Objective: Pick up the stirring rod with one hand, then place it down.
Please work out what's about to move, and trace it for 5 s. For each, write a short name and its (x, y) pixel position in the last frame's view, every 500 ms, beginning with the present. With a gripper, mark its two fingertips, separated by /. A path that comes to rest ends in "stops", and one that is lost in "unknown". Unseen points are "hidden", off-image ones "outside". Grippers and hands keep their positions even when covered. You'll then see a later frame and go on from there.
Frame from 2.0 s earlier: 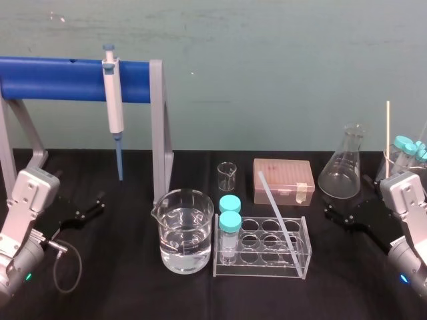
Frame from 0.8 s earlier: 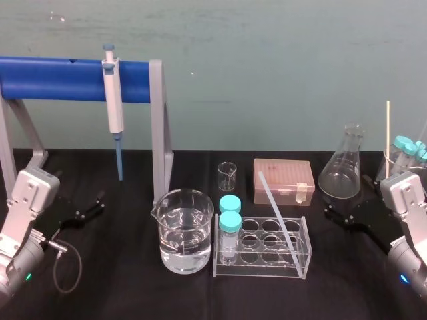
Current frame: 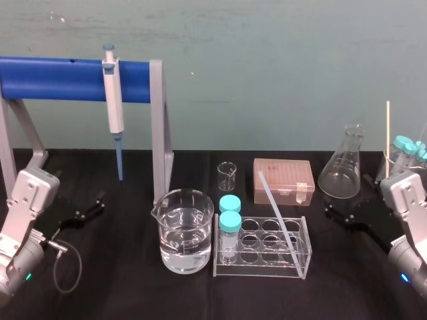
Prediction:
translucent white stirring rod: (281, 223) (281, 223) (281, 223) (281, 223) (281, 223) (281, 223) (282, 223) (282, 223) (282, 216) (290, 210) (299, 181)
robot's right gripper: (325, 199)/(361, 181) (316, 188)/(349, 175) (285, 196)/(312, 177) (260, 209)/(286, 188) (249, 212)/(275, 190) (249, 212)/(274, 190) (254, 206)/(268, 194) (262, 202)/(265, 199) (262, 195)/(265, 193) (275, 188)/(277, 186) (289, 156)/(291, 154)

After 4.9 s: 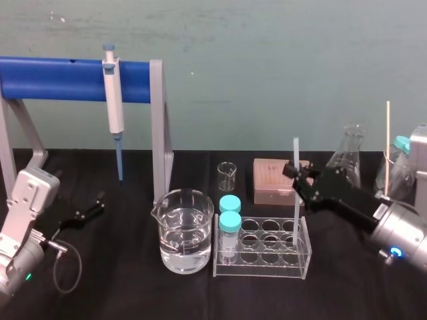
translucent white stirring rod: (296, 191) (309, 140) (310, 134) (308, 136) (307, 137) (306, 139) (306, 139) (304, 139) (303, 141) (302, 142) (298, 165)
robot's right gripper: (284, 169)/(287, 167) (301, 116)/(304, 114) (301, 109)/(304, 107) (299, 111)/(302, 109) (298, 113)/(301, 111) (297, 115)/(299, 113) (297, 115)/(299, 113) (295, 115)/(298, 113) (293, 117)/(296, 115) (292, 119)/(294, 117) (287, 147)/(289, 144)

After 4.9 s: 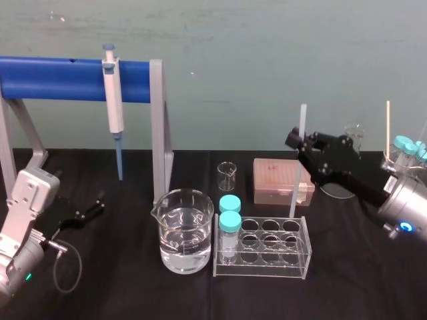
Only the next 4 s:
translucent white stirring rod: (298, 161) (297, 183) (292, 198) (289, 210) (289, 216) (287, 219) (284, 222) stops
robot's right gripper: (287, 140)/(290, 138) (286, 165)/(288, 163) (279, 177)/(281, 174) (275, 191)/(277, 189) (274, 196)/(276, 194) (273, 197)/(277, 192) (265, 201)/(280, 186) (278, 185)/(305, 168) (335, 188)/(372, 185)

